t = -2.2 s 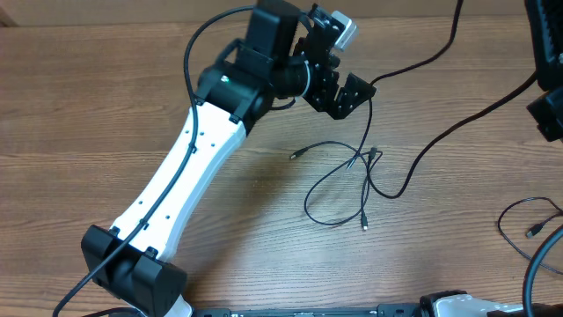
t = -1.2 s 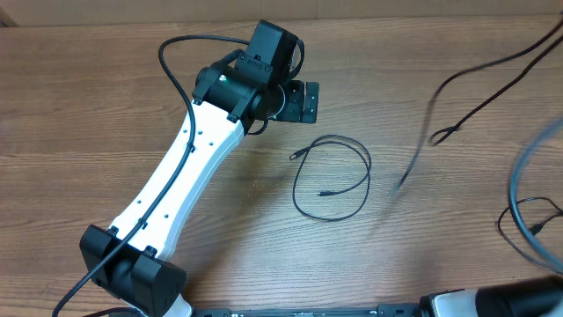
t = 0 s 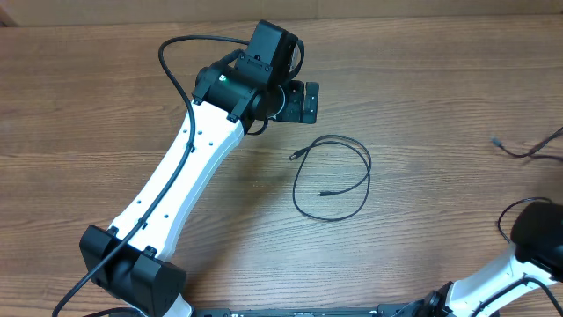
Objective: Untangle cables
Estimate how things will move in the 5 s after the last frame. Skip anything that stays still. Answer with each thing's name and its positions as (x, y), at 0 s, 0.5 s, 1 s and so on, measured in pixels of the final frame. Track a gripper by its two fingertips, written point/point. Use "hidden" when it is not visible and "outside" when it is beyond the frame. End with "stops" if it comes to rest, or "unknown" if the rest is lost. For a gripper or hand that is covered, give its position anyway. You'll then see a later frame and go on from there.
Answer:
black cable with silver plug: (538, 150) (547, 162) (545, 159) (543, 160) (542, 161) (544, 162) (545, 165) (545, 165) (545, 165) hidden (545, 165)
robot's right gripper: outside outside outside (561, 92)/outside outside outside outside (527, 92)/(558, 125) (469, 98)/(502, 117) (396, 129)/(437, 132) (383, 161)/(413, 165)

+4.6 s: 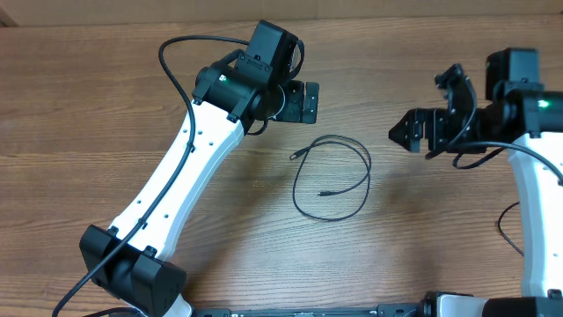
thin black USB cable: (333, 172) (333, 172) (333, 172) (333, 172) (333, 172) (333, 172) (333, 172) (326, 173) (328, 169) (383, 145) (442, 130)
robot's right gripper: (392, 136)/(431, 138) (379, 162)/(409, 167) (353, 170)/(390, 168) (345, 181)/(376, 179) (347, 172)/(378, 171) (350, 172)/(374, 170) (355, 169)/(368, 168) (360, 166)/(360, 166) (365, 157)/(365, 157) (426, 139)/(426, 139) (496, 123)/(496, 123)

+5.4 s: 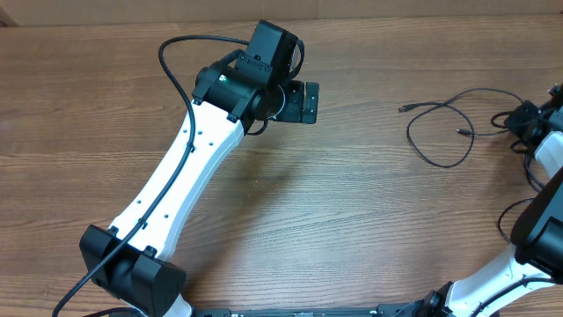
thin black USB cable: (464, 123) (477, 107) (481, 113) (484, 119) stops
robot's right gripper: (526, 118)/(526, 118) outside outside outside (497, 40)/(535, 68) (449, 106)/(485, 130) (417, 145)/(451, 166) (425, 147)/(461, 167) (420, 145)/(456, 164) (425, 132)/(458, 151) (427, 125)/(460, 143)

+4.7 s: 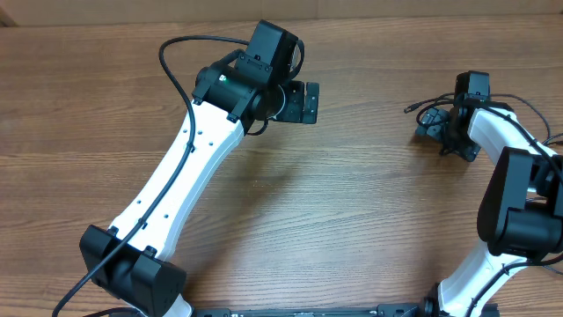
thin black USB cable: (484, 118) (485, 115) (489, 110) (513, 106) (522, 104) stops
robot's left gripper: (267, 103)/(314, 106) (267, 103)/(314, 106) (267, 103)/(314, 106) (267, 103)/(314, 106) (267, 103)/(314, 106) (267, 103)/(314, 106) (267, 103)/(314, 106) (267, 103)/(314, 106) (267, 103)/(314, 106) (267, 103)/(314, 106) (274, 109)/(322, 115)
robot's right gripper: (425, 129)/(458, 148) (429, 120)/(463, 139) (446, 99)/(479, 119) (506, 112)/(535, 139) (505, 105)/(531, 132) (486, 47)/(521, 71) (412, 68)/(452, 84) (409, 73)/(450, 89) stops

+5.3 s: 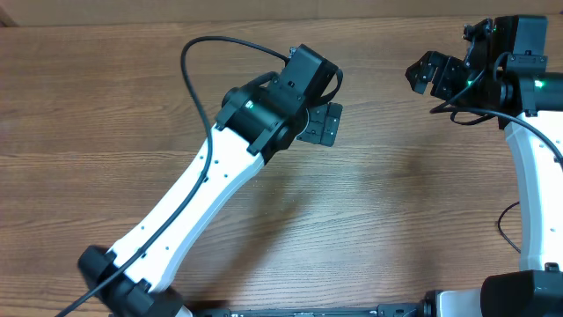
robot's left gripper: (277, 107)/(326, 119) (262, 116)/(310, 128) (212, 137)/(257, 147) (171, 164)/(216, 168) (165, 189)/(206, 186) (159, 185)/(206, 186) stops

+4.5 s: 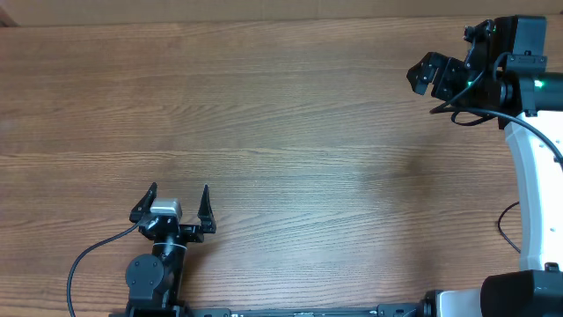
robot's right gripper: (411, 75)/(452, 91) (412, 74)/(454, 89) (385, 106)/(425, 112) (379, 153)/(418, 151) (381, 177)/(419, 174) (391, 181)/(431, 179) (396, 179)/(441, 174) stops

